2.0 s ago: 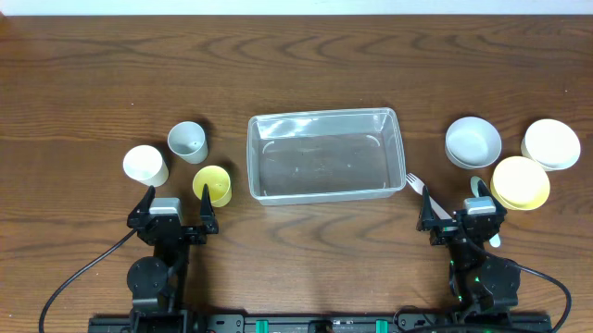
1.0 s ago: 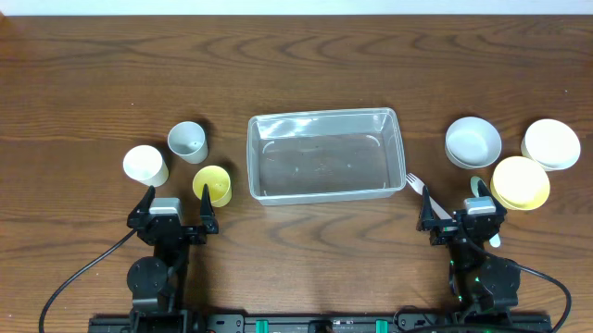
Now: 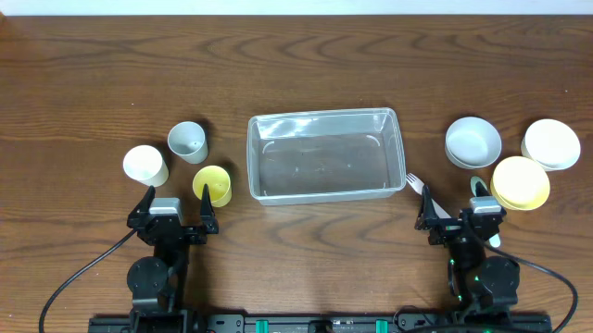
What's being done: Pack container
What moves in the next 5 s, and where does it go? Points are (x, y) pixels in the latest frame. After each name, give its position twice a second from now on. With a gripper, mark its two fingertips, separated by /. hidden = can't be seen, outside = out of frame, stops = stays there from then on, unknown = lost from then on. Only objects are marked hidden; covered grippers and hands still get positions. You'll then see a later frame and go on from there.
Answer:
yellow cup: (212, 186) (212, 186) (212, 186) (213, 187) (213, 188) (214, 190) (217, 181) (236, 160) (286, 152) (305, 148) (303, 147)
robot's left gripper: (156, 188)/(205, 187) (158, 201)/(206, 194) (158, 208)/(208, 193) (174, 197)/(214, 185) (185, 208)/(217, 198) (197, 202)/(206, 199) (199, 196)/(200, 196) (227, 144)/(228, 144) (287, 146)/(287, 146) (292, 154)/(293, 155) (289, 151)/(290, 151)
robot's right gripper: (425, 186)/(474, 184) (415, 184)/(462, 185) (416, 165)/(465, 165) (408, 174)/(454, 174) stops

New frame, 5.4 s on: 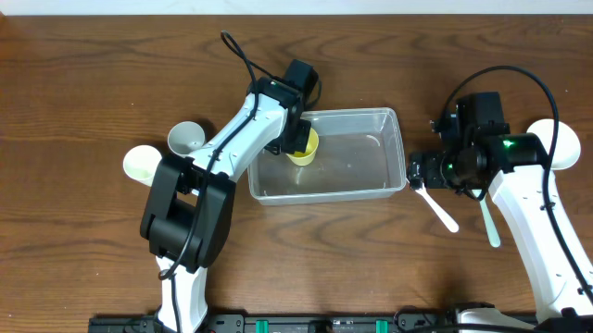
grey cup: (188, 142) (188, 142) (188, 142) (188, 142) (188, 143) (185, 147) (204, 154) (239, 163) (273, 172) (274, 176) (271, 179)
robot's left gripper: (282, 145)/(287, 146) (266, 140)/(292, 145) (177, 110)/(221, 107) (183, 140)/(218, 136) (194, 146)/(203, 144) (197, 151)/(198, 151) (228, 139)/(229, 139) (280, 171)/(281, 172) (289, 178)/(289, 179) (284, 184)/(294, 188) (271, 175)/(293, 184)

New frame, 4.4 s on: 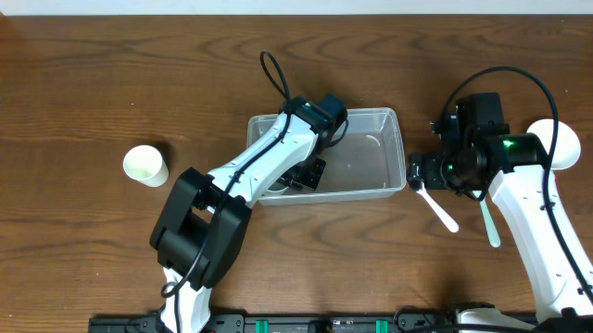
white cup: (145, 166) (145, 166) hidden (145, 166) (148, 166) (155, 160) (165, 148) hidden hidden hidden (298, 143)
robot's left gripper: (287, 185)/(290, 186) (275, 185)/(291, 192) (182, 136)/(224, 137) (131, 149)/(168, 136) (163, 166)/(176, 162) (166, 165)/(167, 165) (189, 143)/(190, 143) (288, 130)/(289, 130) (303, 140)/(304, 140) (295, 137)/(316, 146) (282, 140)/(305, 150)

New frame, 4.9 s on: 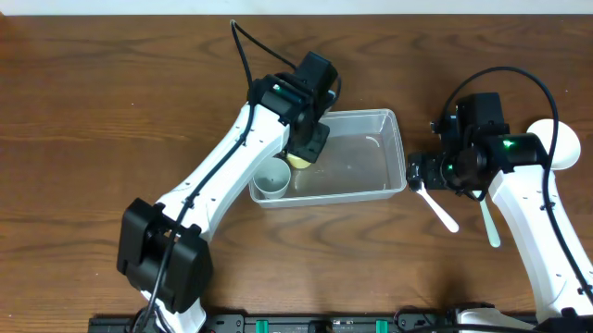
grey bowl: hidden hidden hidden (473, 142) (474, 143) (461, 137) (420, 118) (381, 130) (360, 149) (356, 154) (356, 154)
robot's left gripper: (290, 141)/(312, 150) (168, 122)/(210, 121) (135, 132)/(177, 119) (141, 133)/(182, 120) stops
robot's right gripper: (408, 176)/(454, 176) (429, 122)/(483, 123) (450, 118)/(500, 122) (438, 137)/(472, 140) (451, 146)/(451, 146) (444, 133)/(444, 133) (392, 98)/(392, 98) (347, 148)/(347, 148) (338, 161)/(351, 153) (386, 105)/(415, 99) (500, 137)/(534, 152)

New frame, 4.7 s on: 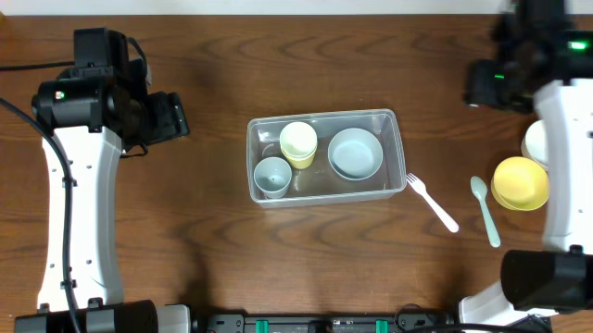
yellow bowl: (520, 183) (520, 187) (519, 190) (519, 193) (465, 179) (412, 165) (359, 151) stops
robot's right gripper: (469, 96)/(505, 101) (496, 158)/(527, 174) (490, 179)/(500, 184) (495, 179)/(495, 179) (438, 101)/(438, 101) (345, 145)/(345, 145) (339, 161)/(351, 152) (427, 84)/(471, 80) (530, 107)/(573, 125) (507, 136)/(539, 151) (516, 143)/(524, 147)

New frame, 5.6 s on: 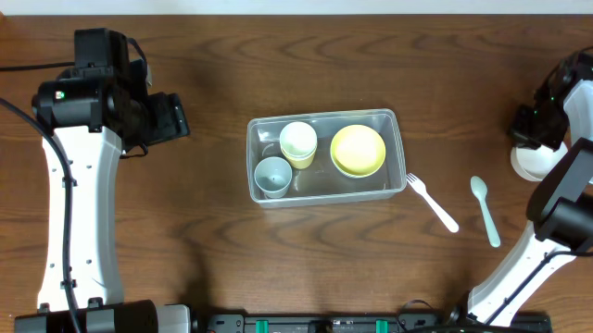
white bowl: (539, 155) (450, 118) (377, 120) (369, 133) (361, 145) (358, 150) stops
robot's right gripper: (516, 143)/(516, 143) (424, 77)/(424, 77) (351, 136)/(351, 136) (335, 157)/(346, 149) (352, 144)/(361, 139) (494, 112)/(528, 121) (460, 205)/(501, 213) (440, 180)/(491, 180) (434, 189)/(479, 189) (420, 186)/(461, 170) (413, 189)/(451, 170)

